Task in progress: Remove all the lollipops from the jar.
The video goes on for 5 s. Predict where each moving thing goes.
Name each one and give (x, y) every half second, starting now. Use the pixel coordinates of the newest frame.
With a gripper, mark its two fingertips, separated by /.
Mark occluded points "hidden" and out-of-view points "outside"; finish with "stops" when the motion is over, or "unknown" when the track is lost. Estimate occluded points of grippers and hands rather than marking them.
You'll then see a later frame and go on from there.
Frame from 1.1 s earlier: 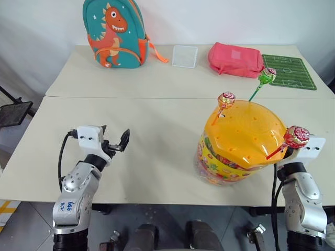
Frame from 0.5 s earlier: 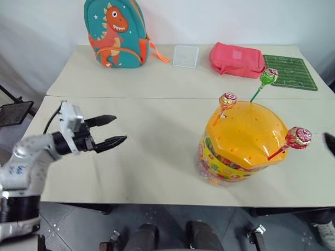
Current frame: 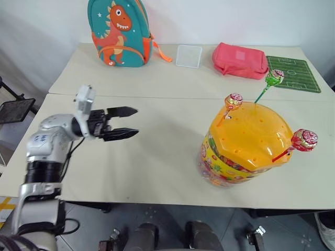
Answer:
orange lollipop: (227, 105) (227, 105) (227, 105) (227, 30) (121, 107) (89, 137) (73, 156) hidden hidden hidden hidden
green lollipop: (267, 81) (267, 81) (267, 81) (267, 81) (267, 81) (267, 81) (267, 81) (268, 81) (269, 82) (271, 83) (274, 84)
left gripper: (138, 111)/(139, 131) (185, 105)/(186, 126) (226, 105)/(228, 125) (237, 36)/(239, 38) (124, 108)/(125, 110) (89, 130)/(94, 134) (69, 139)/(81, 147) (99, 133)/(105, 150) (138, 134)/(138, 159) (170, 134)/(164, 166) (170, 132)/(165, 165)
right gripper: outside outside outside (332, 183)/(334, 153) (307, 168)/(326, 141) (295, 180)/(309, 150) (291, 191)/(300, 158) (286, 179)/(298, 148) (279, 164)/(295, 135) (274, 155)/(292, 127) (275, 167)/(290, 135)

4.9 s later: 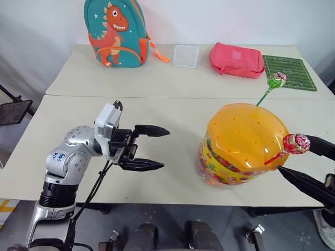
red lollipop: (292, 146) (292, 146) (314, 119) hidden (322, 161) (319, 160) stops
green lollipop: (274, 84) (274, 84) (271, 81) (271, 81) (271, 81) (271, 81) (271, 81) (271, 81) (281, 74) (329, 51) (332, 138)
left gripper: (170, 133)/(165, 165) (170, 131)/(164, 163) (172, 129)/(166, 161) (171, 149)/(163, 182) (173, 153)/(167, 188) (163, 134)/(163, 164) (159, 120)/(161, 147) (159, 119)/(163, 145) (162, 110)/(167, 137) (164, 96)/(169, 122) (172, 142)/(166, 176)
right gripper: (277, 167)/(293, 134) (266, 167)/(276, 138) (285, 133)/(287, 130) outside (320, 169)/(322, 168) (317, 128)/(328, 117) (280, 102)/(291, 86) (253, 101)/(260, 89) (264, 85)/(266, 82) (319, 50)/(320, 47) (326, 144)/(328, 143)

